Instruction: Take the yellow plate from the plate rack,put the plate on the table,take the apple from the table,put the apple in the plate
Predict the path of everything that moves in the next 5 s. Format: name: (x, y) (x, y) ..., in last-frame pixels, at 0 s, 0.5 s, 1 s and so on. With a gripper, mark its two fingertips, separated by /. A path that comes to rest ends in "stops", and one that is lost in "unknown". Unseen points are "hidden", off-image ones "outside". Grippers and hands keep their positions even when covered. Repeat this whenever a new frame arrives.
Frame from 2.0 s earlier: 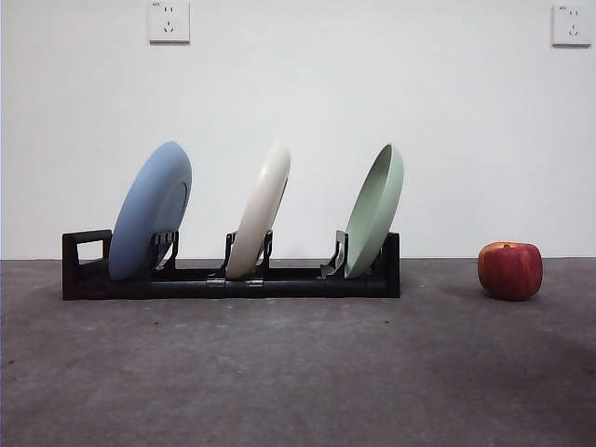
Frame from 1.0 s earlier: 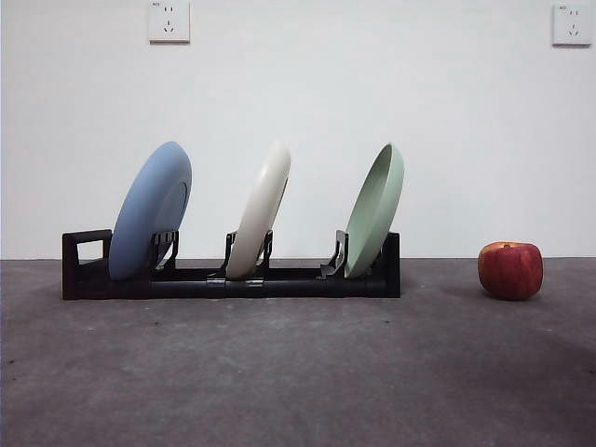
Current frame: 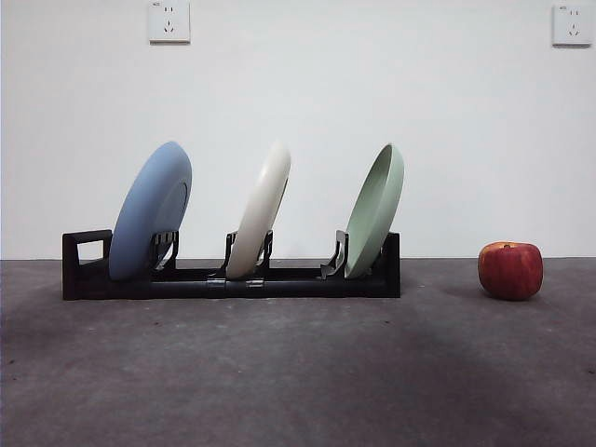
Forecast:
pale yellow plate: (259, 210) (259, 210) (259, 210) (259, 210) (259, 210) (259, 210) (258, 209) (243, 101) (299, 24) (379, 65) (400, 250)
left gripper: outside outside (161, 70)/(165, 65) (247, 109)/(262, 93) (252, 146)/(303, 107) (260, 174)/(299, 156) (276, 168)/(285, 163) (256, 53)/(261, 50) outside outside (423, 269)/(421, 250)

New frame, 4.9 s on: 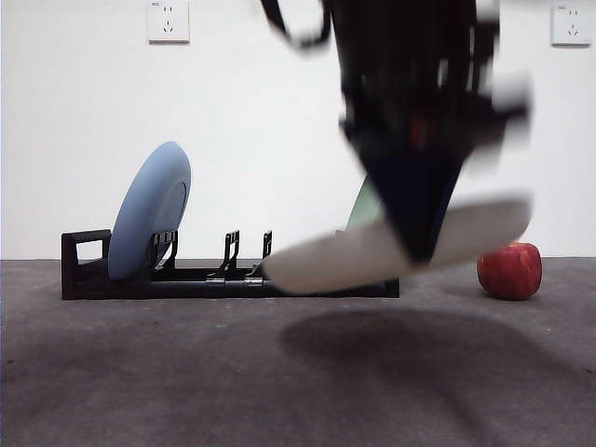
pale yellow plate: (398, 244) (413, 289) (434, 309) (435, 328) stops
red apple: (510, 271) (510, 271) (510, 271) (510, 271) (510, 271) (510, 271) (510, 271) (513, 271) (551, 151) (472, 72) (419, 199)
left gripper: (421, 263)/(419, 244) (440, 313)/(434, 293) (452, 340)/(446, 319) (487, 324)/(424, 269) outside outside outside outside outside outside outside
right gripper: outside outside outside outside (560, 103)/(594, 130) (499, 177)/(574, 199) (475, 259)/(556, 272) (480, 272)/(545, 281) (513, 157)/(579, 165) (423, 74)/(507, 97) (372, 209)/(460, 211)

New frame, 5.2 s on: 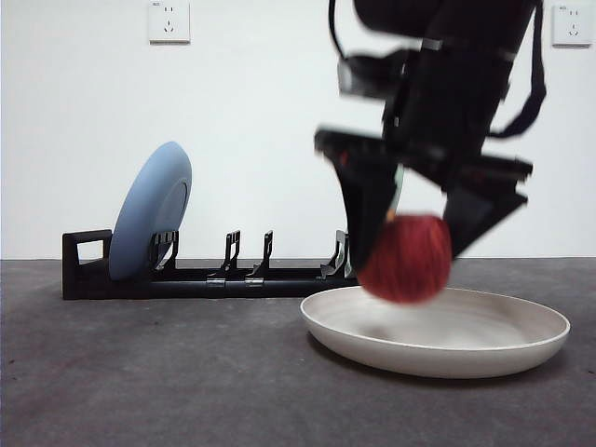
red apple: (403, 258) (414, 301) stops
right gripper: (357, 271)/(445, 264) (370, 317)/(456, 308) (390, 248)/(485, 252) (412, 138)/(522, 161) outside outside outside outside outside outside outside

